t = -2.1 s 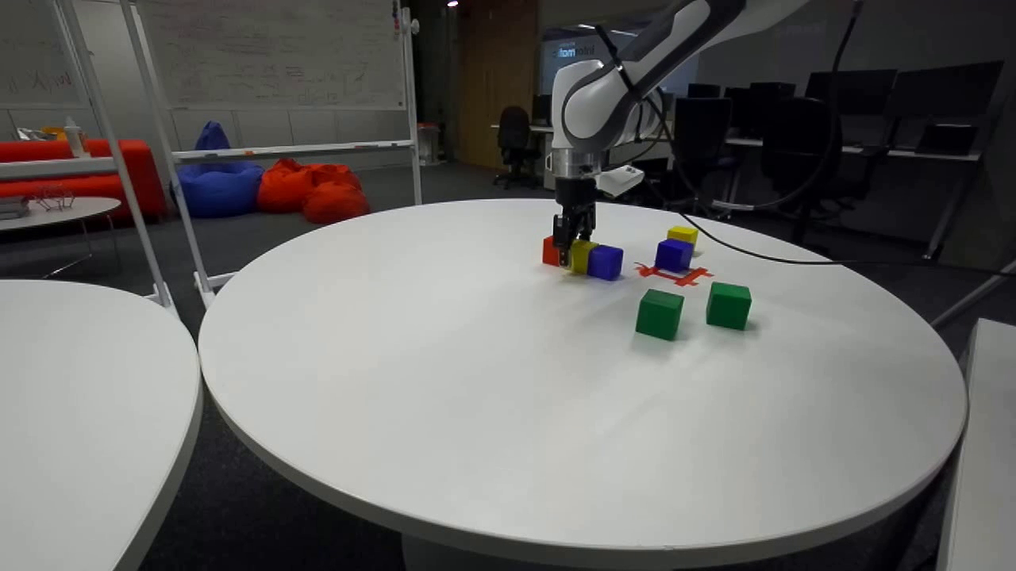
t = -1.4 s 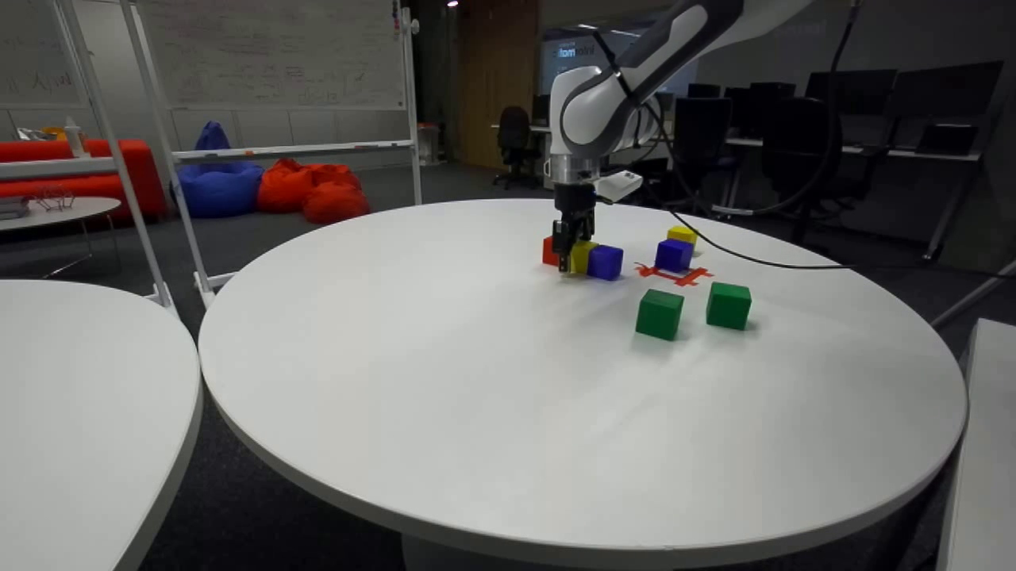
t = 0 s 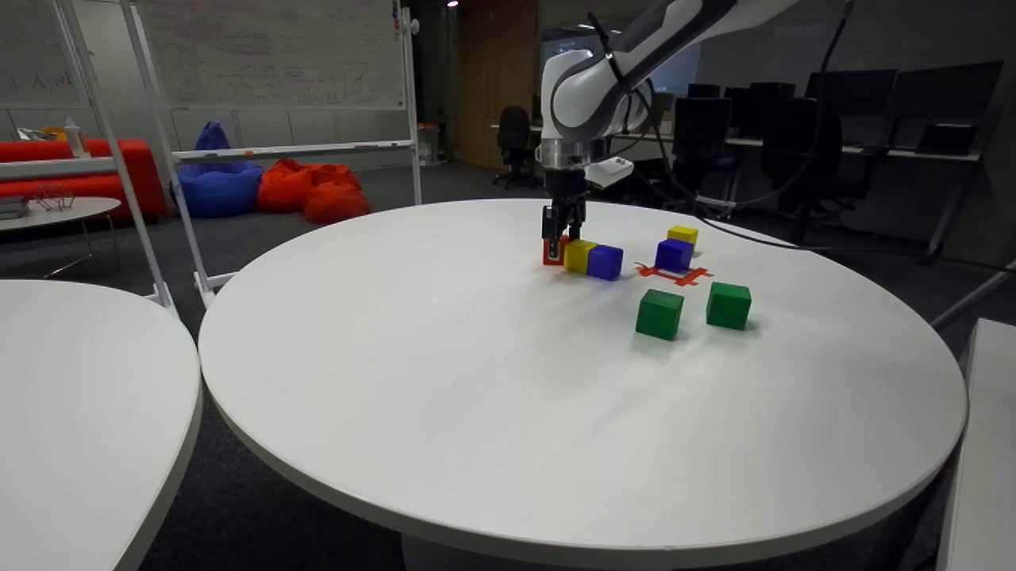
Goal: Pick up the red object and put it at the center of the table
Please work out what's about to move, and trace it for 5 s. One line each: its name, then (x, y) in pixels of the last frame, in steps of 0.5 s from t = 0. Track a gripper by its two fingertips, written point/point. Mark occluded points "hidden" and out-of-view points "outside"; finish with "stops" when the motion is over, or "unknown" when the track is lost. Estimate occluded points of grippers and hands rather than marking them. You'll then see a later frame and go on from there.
gripper: (575, 246)/(557, 259) (574, 245)/(556, 258) (574, 245)/(556, 258) (573, 244)/(555, 258) (566, 231)/(547, 243) stops

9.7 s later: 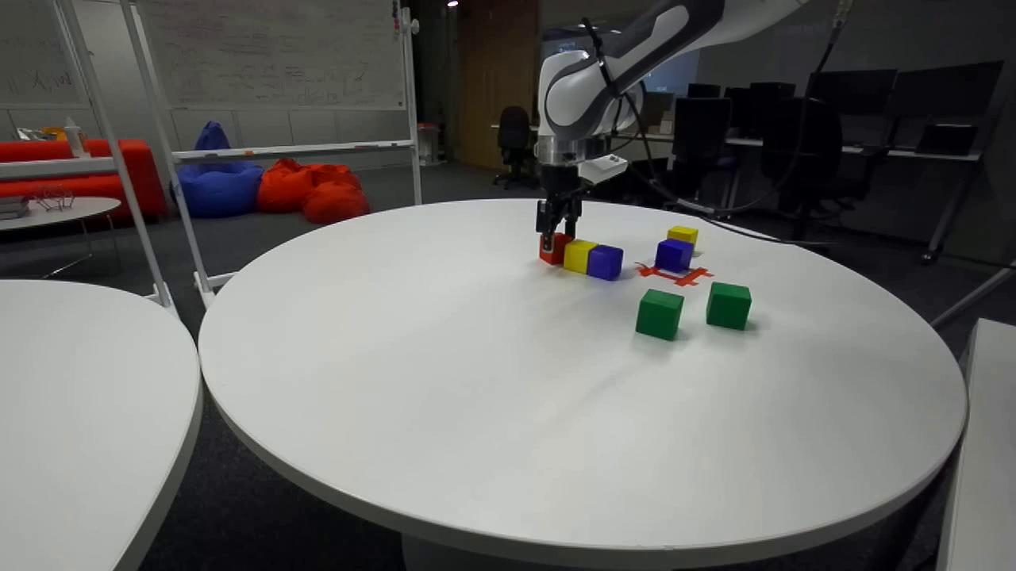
red cube: (556, 249) (556, 249) (556, 249) (556, 249) (555, 249) (554, 249) (554, 249) (554, 249) (544, 241) (543, 231) (558, 240)

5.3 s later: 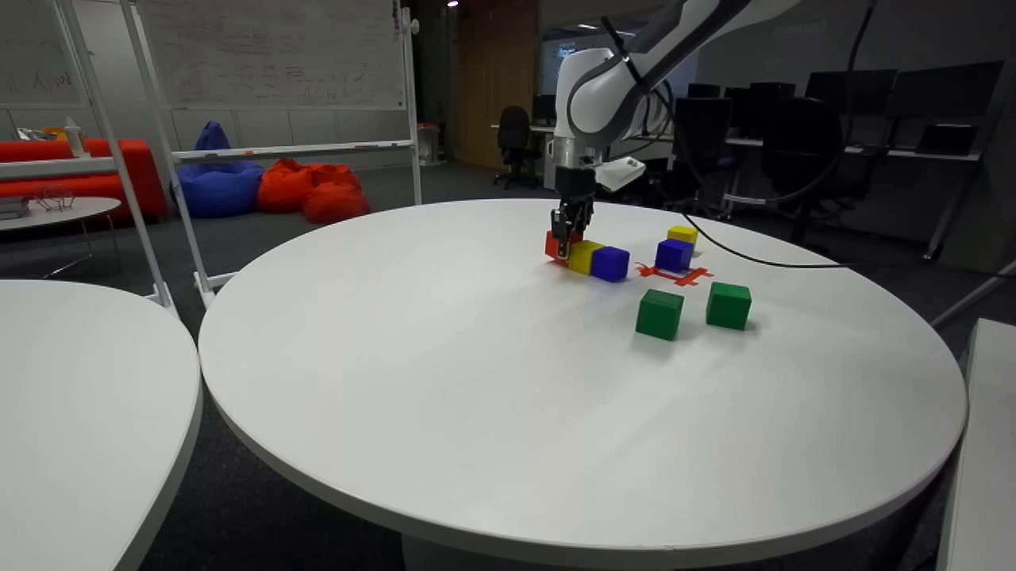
red cube: (564, 246) (569, 247) (574, 236) (579, 223) (592, 224) (610, 232) (625, 232) (637, 238) (651, 243) (655, 243) (639, 249)
gripper: (577, 249)/(565, 258) (584, 251)/(572, 260) (586, 238)/(574, 246) (591, 222)/(577, 230) (606, 227)/(593, 235) (627, 235)/(613, 244) (641, 236)/(627, 245) (652, 243)/(638, 251) (666, 247)/(652, 255) (670, 247)/(656, 255) (675, 247)/(660, 254)

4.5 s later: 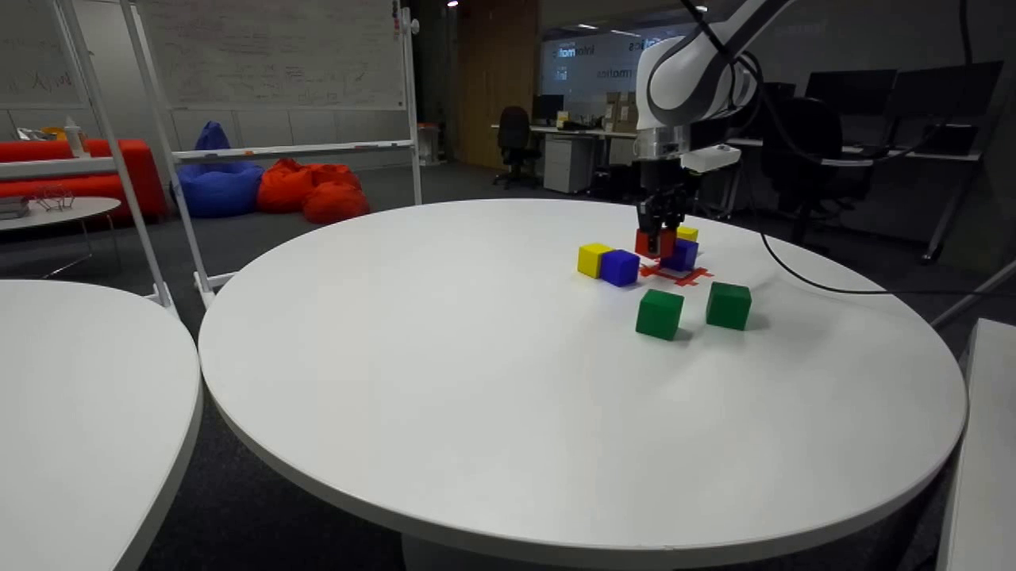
red cube: (656, 243) (637, 249) (619, 256) (607, 260) (619, 254) (631, 248) (643, 250) (652, 252) (659, 254) stops
blue cube: (619, 266) (607, 271) (594, 276) (584, 279) stops
gripper: (670, 247)/(656, 255) (675, 247)/(660, 254) (640, 258)/(627, 268) (619, 265)/(608, 276) (632, 259)/(619, 269) (645, 252)/(632, 260) (656, 252)/(642, 260) (672, 259)/(657, 266) stops

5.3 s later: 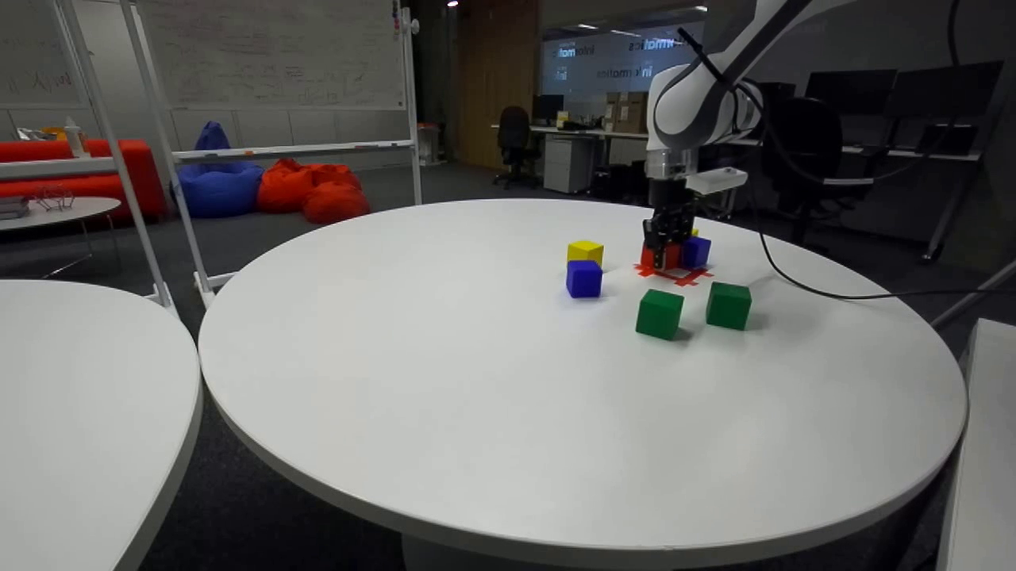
red cube: (660, 255) (655, 256) (642, 259) (624, 261) (621, 262) (620, 262) (619, 262) (618, 262) (622, 261) (637, 257) (656, 252)
gripper: (677, 263)/(661, 270) (671, 265)/(656, 272) (662, 268)/(648, 276) (640, 259)/(620, 272) (636, 256)/(616, 270) (636, 257)/(616, 271) (636, 257)/(616, 271) (634, 263)/(619, 274) (635, 265)/(623, 273) (653, 260)/(640, 268) (671, 257)/(657, 263)

